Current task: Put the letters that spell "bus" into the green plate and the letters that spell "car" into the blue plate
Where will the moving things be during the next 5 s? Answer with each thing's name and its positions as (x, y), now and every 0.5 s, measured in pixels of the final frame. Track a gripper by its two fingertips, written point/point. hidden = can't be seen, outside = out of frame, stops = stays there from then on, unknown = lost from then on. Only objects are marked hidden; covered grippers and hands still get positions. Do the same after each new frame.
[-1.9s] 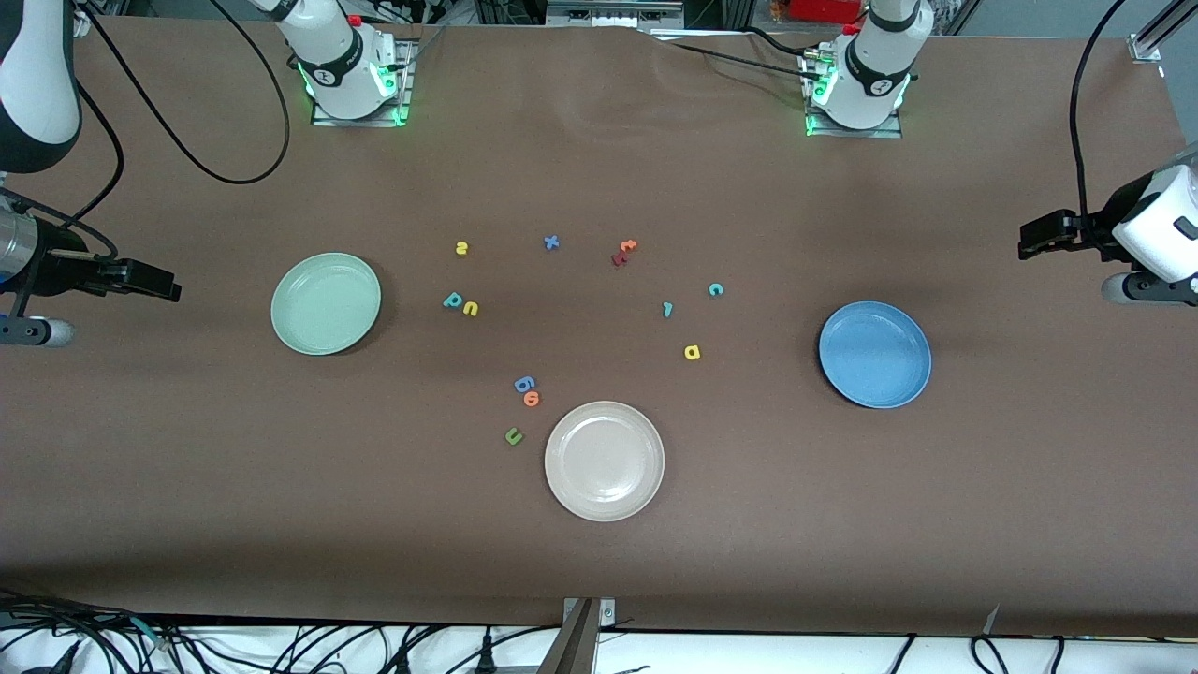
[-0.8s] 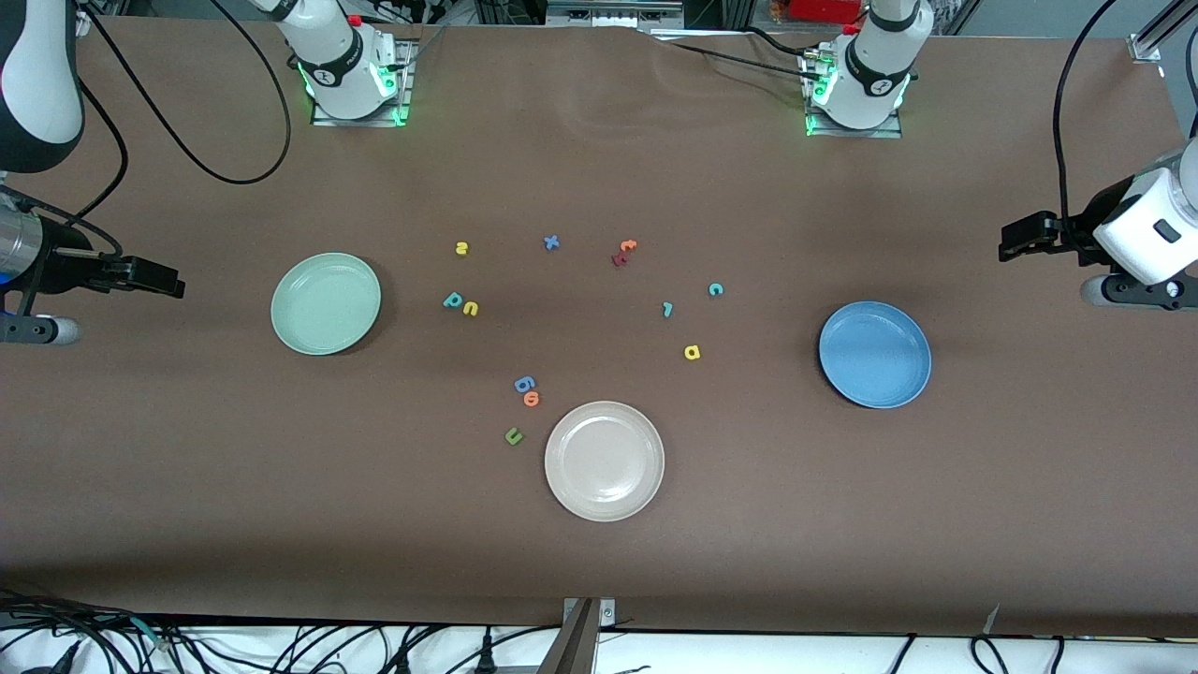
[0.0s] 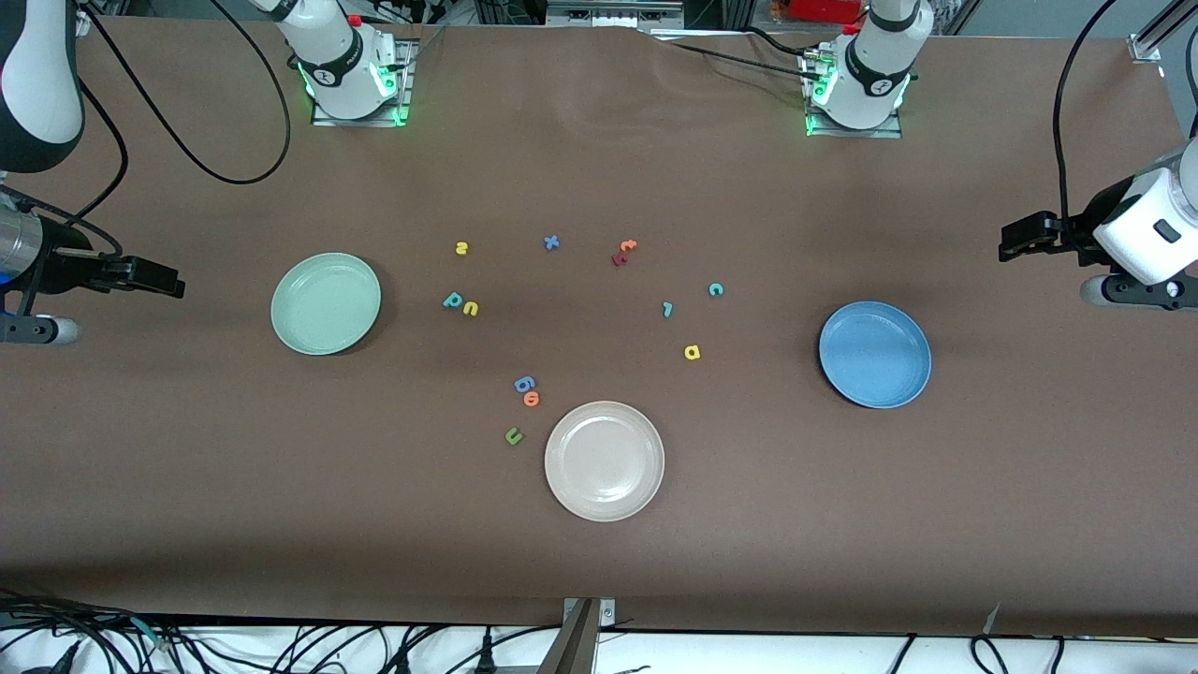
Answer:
robot's right gripper: (114, 286)/(180, 291) (114, 286)/(180, 291) (114, 286)/(180, 291) (114, 286)/(180, 291) (114, 286)/(180, 291) (114, 286)/(180, 291) (114, 286)/(180, 291) (114, 286)/(180, 291) (114, 286)/(180, 291) (114, 286)/(181, 291) (164, 289)/(231, 287)

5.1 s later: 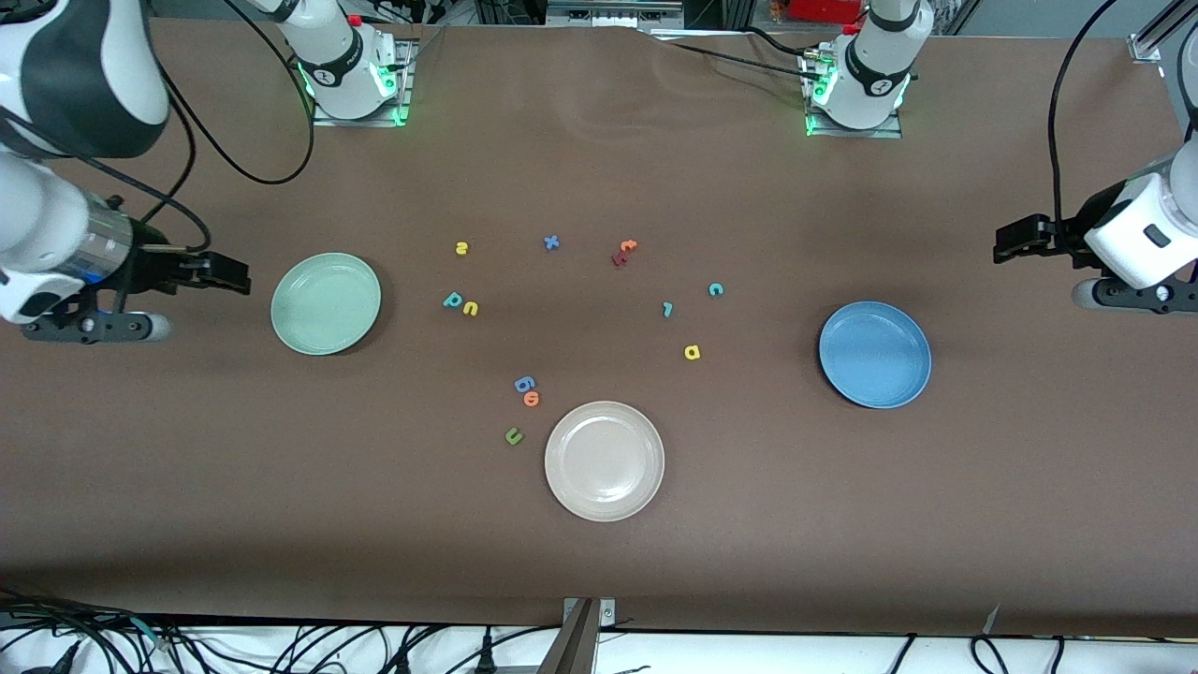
robot's left gripper: (993, 255)/(1068, 258) (978, 259)/(1051, 264) (896, 266)/(961, 275) (808, 283)/(867, 286) (737, 278)/(788, 275) (716, 267)/(764, 260) (704, 277)/(749, 269) (703, 280)/(743, 274) (706, 280)/(737, 275) stops
robot's right gripper: (177, 288)/(244, 288) (271, 284)/(333, 291) (346, 291)/(399, 301) (416, 258)/(464, 267) (426, 245)/(469, 253) (434, 248)/(474, 256) (444, 245)/(479, 251) (450, 249)/(476, 253) (454, 251)/(473, 254) (459, 252)/(469, 253) (413, 257)/(423, 259)

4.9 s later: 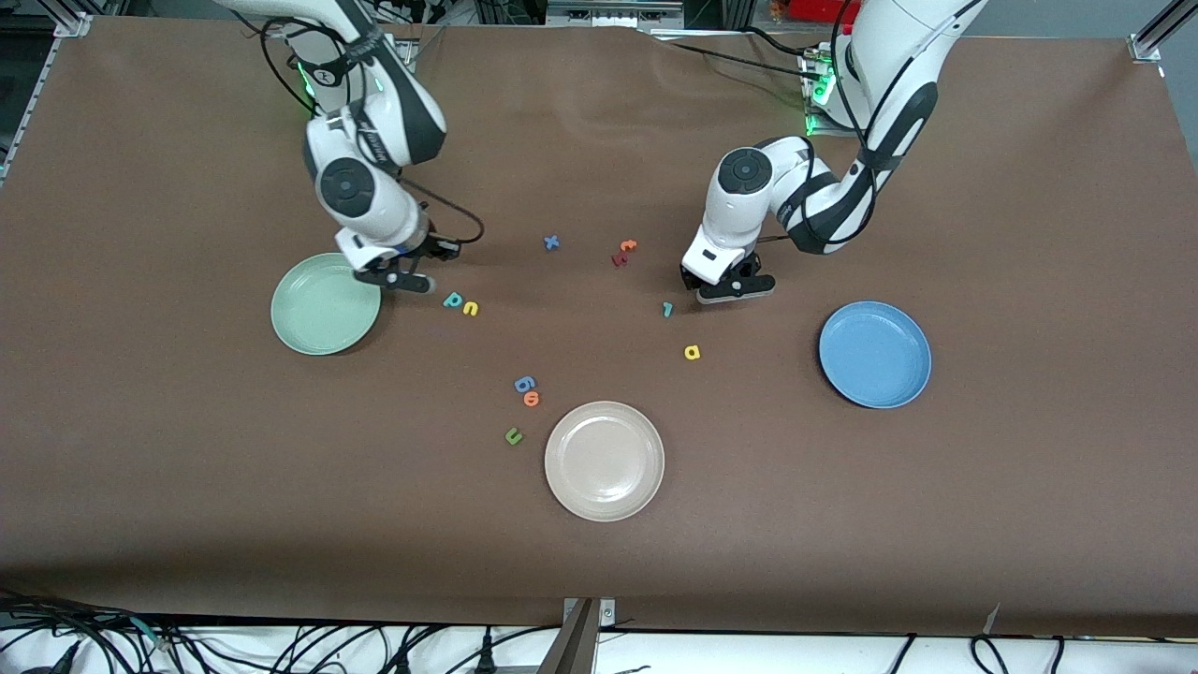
robot's left gripper: (707, 280)/(732, 276) (707, 280)/(727, 276) (708, 279)/(723, 277) (709, 279)/(722, 277) (725, 280)/(739, 277) (769, 301)/(785, 301) (837, 319)/(852, 322) (842, 326)/(857, 330) (851, 324)/(866, 328) (844, 325)/(878, 333) (778, 323)/(827, 332)
robot's right gripper: (433, 254)/(443, 256) (351, 274)/(362, 276) (315, 286)/(325, 287) (308, 288)/(319, 289) (296, 290)/(326, 293) (313, 295)/(359, 304) (377, 288)/(421, 301) (442, 302)/(484, 308) (458, 308)/(491, 311) stops

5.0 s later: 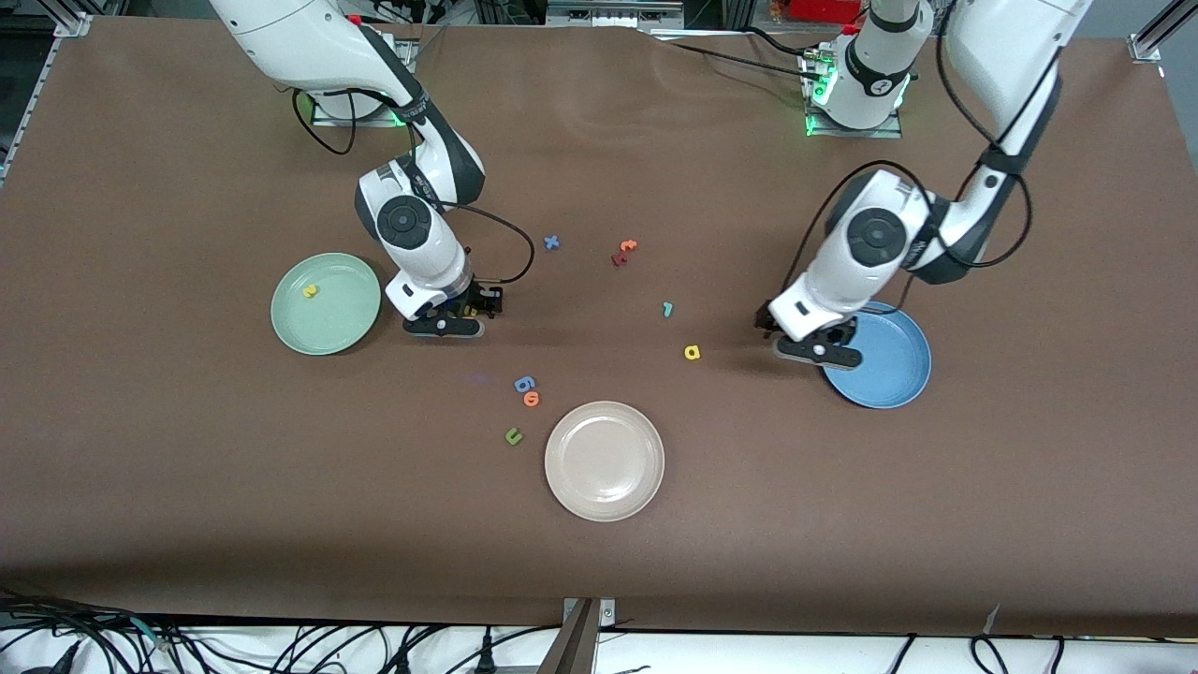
yellow letter u: (470, 309) (470, 309) (470, 309) hidden hidden hidden hidden hidden hidden (329, 279) (329, 279)
robot's left gripper: (771, 323)/(820, 331) (698, 334)/(747, 337) (680, 339)/(724, 339) (678, 337)/(713, 336) (684, 338)/(711, 337) (686, 337)/(708, 336) (691, 338)/(706, 337) (704, 338)/(718, 337) (783, 349)/(799, 350) (831, 351)/(846, 354) (847, 337)/(863, 340)
robot's right gripper: (460, 313)/(491, 314) (462, 312)/(491, 314) (469, 313)/(485, 314) (468, 315)/(481, 316) (402, 321)/(416, 323) (324, 308)/(338, 309) (322, 288)/(335, 288) (309, 288)/(347, 286) (369, 286)/(416, 293) (418, 290)/(461, 300) (436, 294)/(469, 302)

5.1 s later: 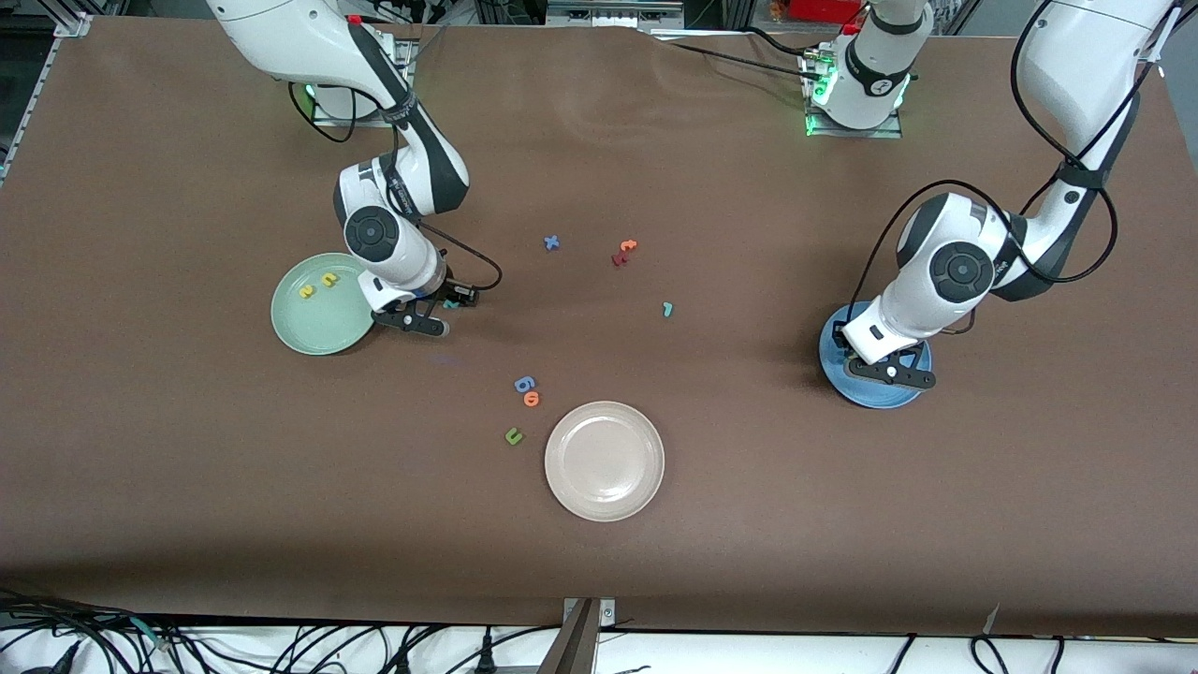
teal letter b: (453, 300) (450, 300) (399, 300) hidden hidden (356, 296) stops
robot's left gripper: (852, 337)/(868, 339) (851, 335)/(887, 342) (756, 319)/(806, 325) (681, 301)/(728, 310) (663, 297)/(704, 307) (659, 287)/(689, 294) (662, 287)/(685, 292) (663, 289)/(683, 294) (663, 291)/(680, 294) (667, 292)/(676, 294) (696, 302)/(706, 303)
robot's right gripper: (440, 296)/(466, 302) (447, 298)/(459, 301) (384, 290)/(397, 294) (344, 284)/(358, 288) (330, 285)/(367, 295) (289, 277)/(340, 290) (212, 264)/(273, 274) (141, 271)/(203, 274) (140, 262)/(204, 263) stops

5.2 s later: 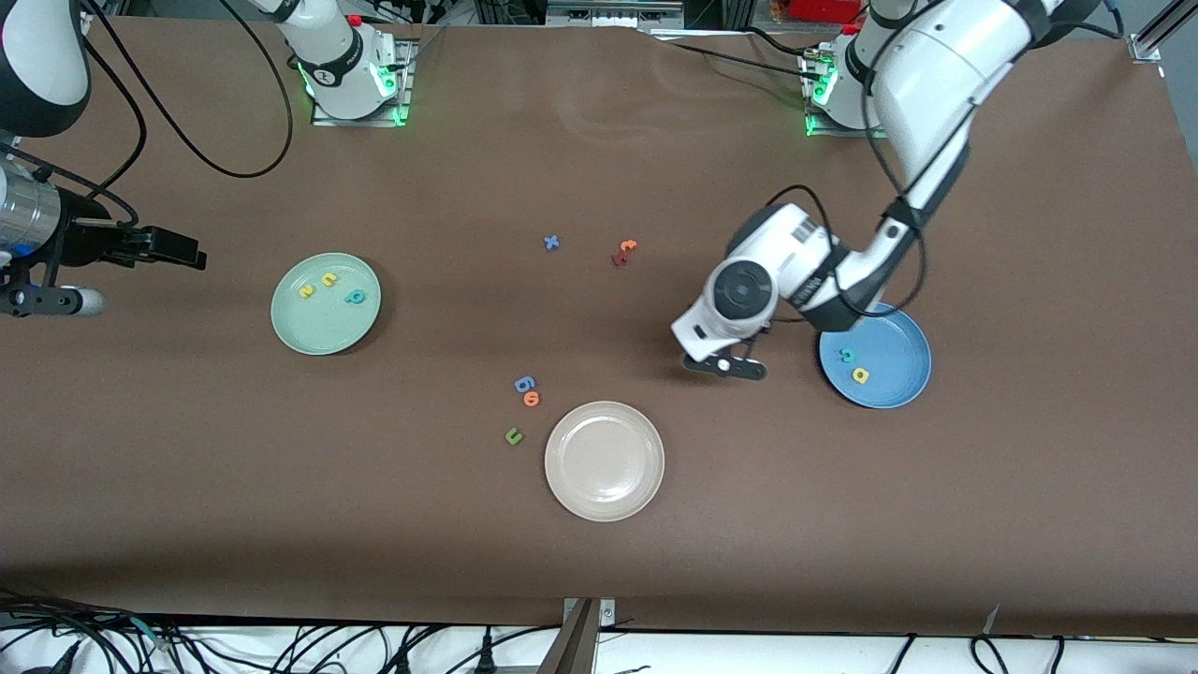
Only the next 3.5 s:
robot's left gripper: (724, 312)/(733, 314) (807, 340)/(817, 342) (855, 340)/(866, 342) (887, 337)/(922, 343) (919, 329)/(978, 336) (981, 308)/(1048, 305) (1012, 274)/(1088, 265) (1010, 264)/(1082, 254)

